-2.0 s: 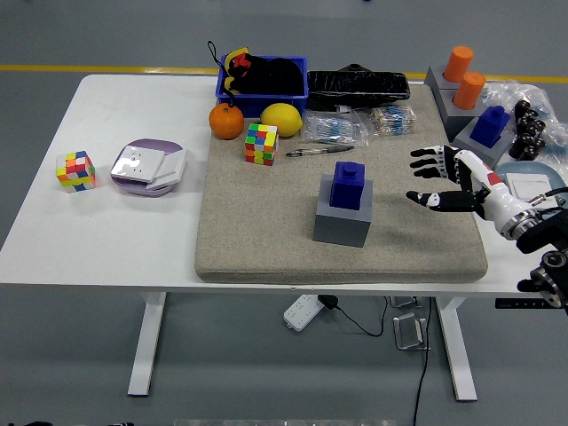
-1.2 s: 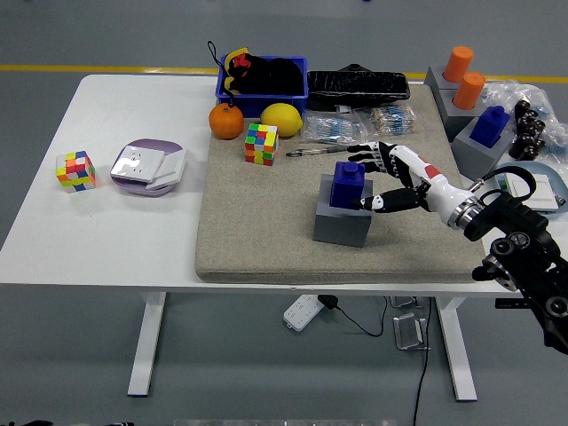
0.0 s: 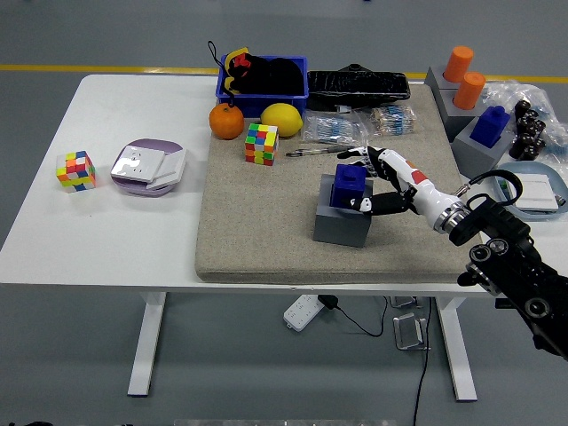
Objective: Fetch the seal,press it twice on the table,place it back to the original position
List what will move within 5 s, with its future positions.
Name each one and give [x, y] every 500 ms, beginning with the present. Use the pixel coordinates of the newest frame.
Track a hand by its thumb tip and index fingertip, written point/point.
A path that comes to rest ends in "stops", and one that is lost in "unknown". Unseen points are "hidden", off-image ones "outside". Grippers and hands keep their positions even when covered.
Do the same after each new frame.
blue square seal: [349, 186] [349, 184] [356, 173] [400, 163] [421, 187] [417, 198] [413, 188] [389, 168] [361, 173] [349, 178] [347, 182]
black and white robot hand: [343, 201]/[338, 155] [345, 195]/[340, 156] [360, 185]/[349, 144] [398, 174]/[397, 133] [418, 195]/[419, 158] [414, 207]/[413, 171] [414, 200]/[410, 163] [388, 180]/[384, 141] [359, 185]/[353, 145] [346, 190]/[341, 151] [344, 194]/[339, 155]

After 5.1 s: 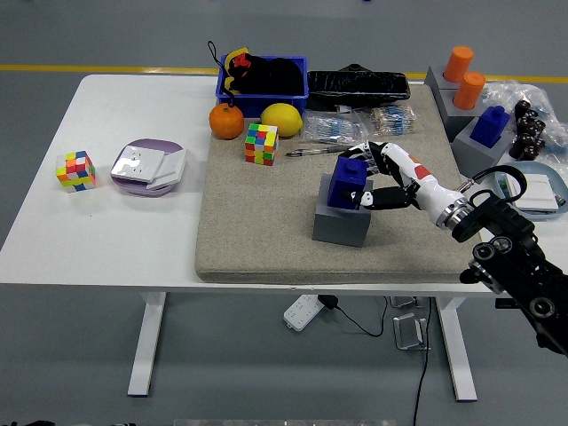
black and white robot hand: [344, 194]/[339, 156] [343, 194]/[337, 156] [343, 194]/[337, 157] [343, 196]/[338, 158] [344, 198]/[338, 159] [344, 200]/[338, 162] [343, 202]/[338, 160] [343, 205]/[341, 152] [359, 200]/[364, 139] [416, 185]/[436, 133] [506, 180]/[536, 139]

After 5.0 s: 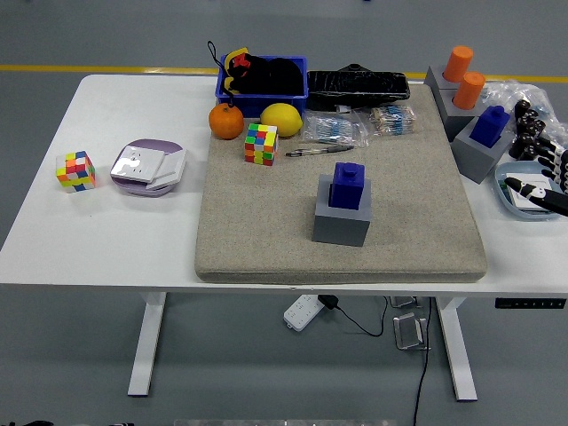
black and white robot hand: [506, 180]/[536, 139] [517, 180]/[546, 144] [519, 180]/[546, 145] [518, 179]/[545, 144] [516, 180]/[543, 144] [514, 182]/[540, 146] [512, 184]/[537, 148] [510, 183]/[536, 147] [506, 183]/[532, 146] [504, 183]/[529, 146] [502, 184]/[527, 146]

